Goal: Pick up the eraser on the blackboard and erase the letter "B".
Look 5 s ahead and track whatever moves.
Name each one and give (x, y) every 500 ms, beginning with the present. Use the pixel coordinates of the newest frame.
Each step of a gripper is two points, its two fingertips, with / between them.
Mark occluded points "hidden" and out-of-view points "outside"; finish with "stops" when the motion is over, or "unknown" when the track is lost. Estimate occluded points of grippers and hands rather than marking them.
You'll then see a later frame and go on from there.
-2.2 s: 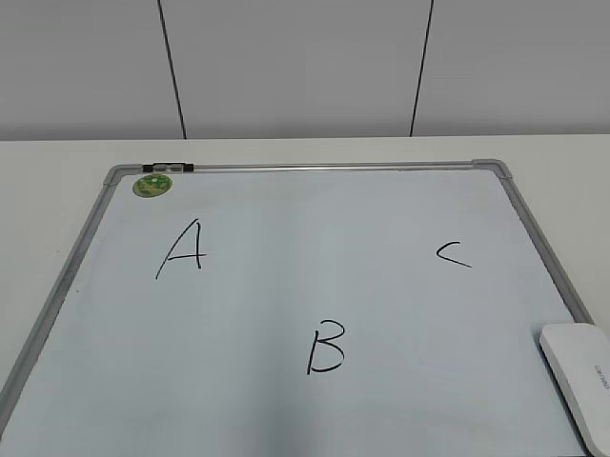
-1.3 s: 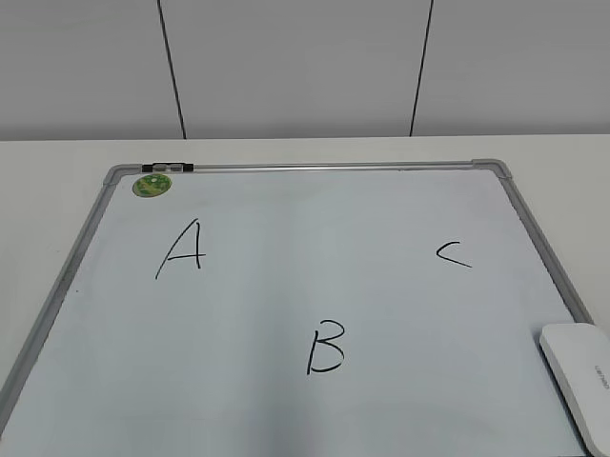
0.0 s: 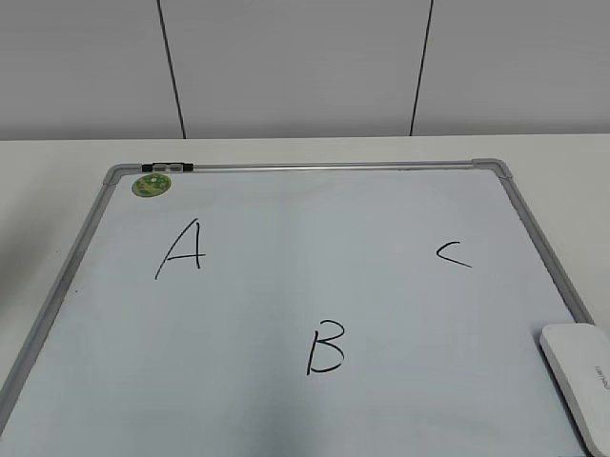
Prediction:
robot's left gripper: outside (3, 196)/(28, 195) (35, 221)/(57, 219) (56, 233)/(77, 232) (62, 260)/(83, 259) (75, 260)/(77, 260) stops
robot's right gripper: outside outside outside outside outside outside outside outside outside outside (596, 391)/outside

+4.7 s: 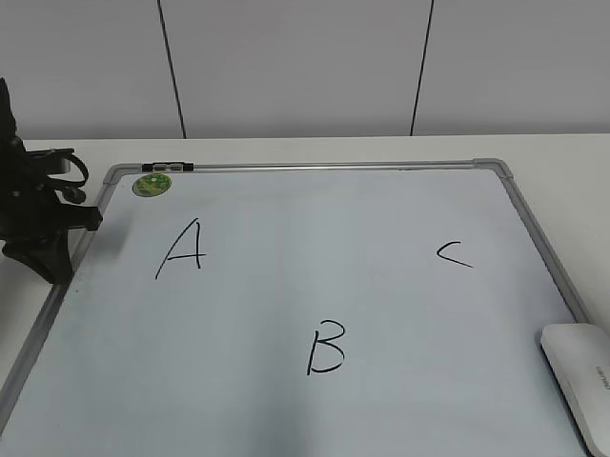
white eraser: (591, 387) (591, 387) (591, 387) (591, 387) (591, 387) (548, 340) (505, 294) (405, 319) (358, 328) (350, 332) (344, 332)
robot's right gripper: outside (582, 398)/outside (571, 394)/outside (556, 395)/outside (564, 399)/outside (552, 378)/(605, 375) (471, 298)/(521, 289) (377, 320)/(421, 302) (326, 333)/(368, 312) (318, 337)/(359, 317) (314, 336)/(355, 316)

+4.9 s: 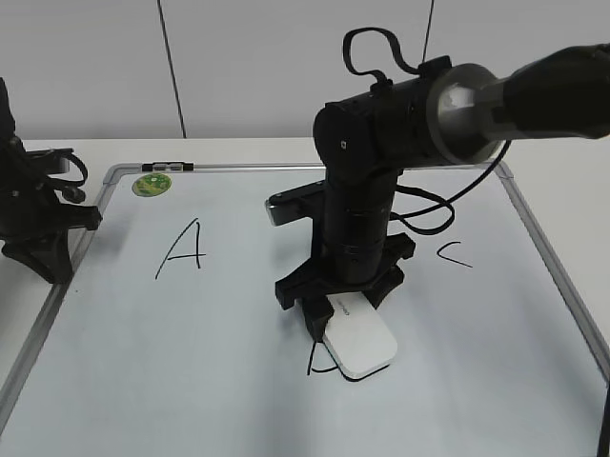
white eraser: (347, 329) (333, 339) (316, 352) (312, 359) (329, 352) (377, 323) (429, 300) (478, 283) (528, 266) (541, 262) (537, 263)
robot's right gripper: (314, 334)/(355, 314) (307, 346)/(347, 321) (274, 369)/(315, 338) (282, 366)/(325, 338) (296, 363)/(339, 337) (347, 331)/(389, 311) (392, 303)/(434, 285) (474, 245)/(521, 241) (513, 260)/(561, 259) (514, 259)/(561, 257) (506, 270)/(552, 269)

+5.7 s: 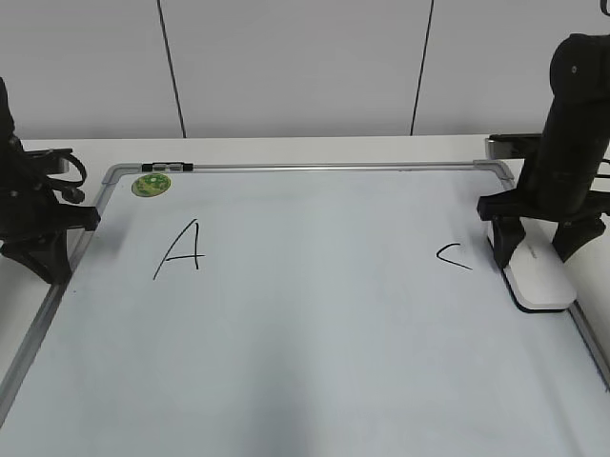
robot's left gripper: (74, 261)/(76, 261) (74, 261)/(77, 261) (19, 196)/(64, 196) outside/(34, 165) outside outside outside stops
robot's right gripper: (502, 265)/(550, 263) (502, 246)/(556, 243) (503, 241)/(557, 238) (520, 195)/(572, 194) (541, 225)/(601, 221) outside outside stops

